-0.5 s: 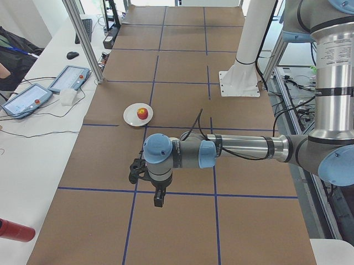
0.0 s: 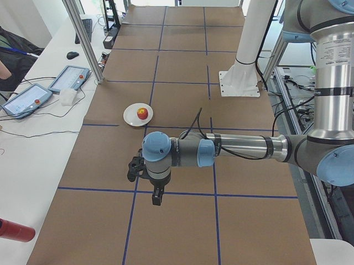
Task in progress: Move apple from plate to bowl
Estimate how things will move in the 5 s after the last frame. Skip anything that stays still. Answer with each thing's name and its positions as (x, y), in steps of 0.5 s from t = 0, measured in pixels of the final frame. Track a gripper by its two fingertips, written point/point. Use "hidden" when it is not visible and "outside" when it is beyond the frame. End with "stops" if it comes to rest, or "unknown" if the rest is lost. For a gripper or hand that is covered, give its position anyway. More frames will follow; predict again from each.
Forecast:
red and yellow apple: (143, 113) (143, 113) (143, 113) (143, 113) (143, 113) (143, 113) (143, 113) (143, 113) (141, 112) (141, 113) (153, 123)
robot gripper: (157, 205)/(159, 194) (150, 172)/(152, 163) (143, 139)/(145, 132) (138, 116)/(140, 109) (138, 116)/(140, 109) (138, 116)/(140, 109) (138, 116)/(140, 110) (140, 117)/(141, 111) (139, 117)/(141, 111) (139, 119)/(142, 112) (152, 129)/(154, 122)

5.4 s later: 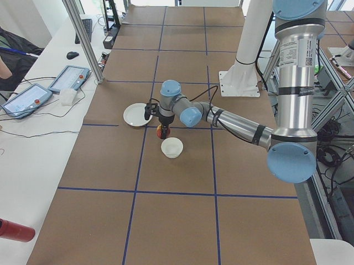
red and yellow apple: (163, 131) (166, 137) (169, 142) (171, 146) (168, 147) hidden hidden hidden hidden hidden (169, 147)
robot gripper: (163, 138)/(164, 130) (167, 143)/(168, 135) (170, 148)/(171, 140) (172, 151)/(173, 143) (170, 151)/(171, 142) (163, 164)/(165, 155) (156, 178)/(158, 168) (151, 190)/(154, 179) (153, 196)/(156, 185) (156, 202)/(158, 191) (157, 205)/(159, 194)

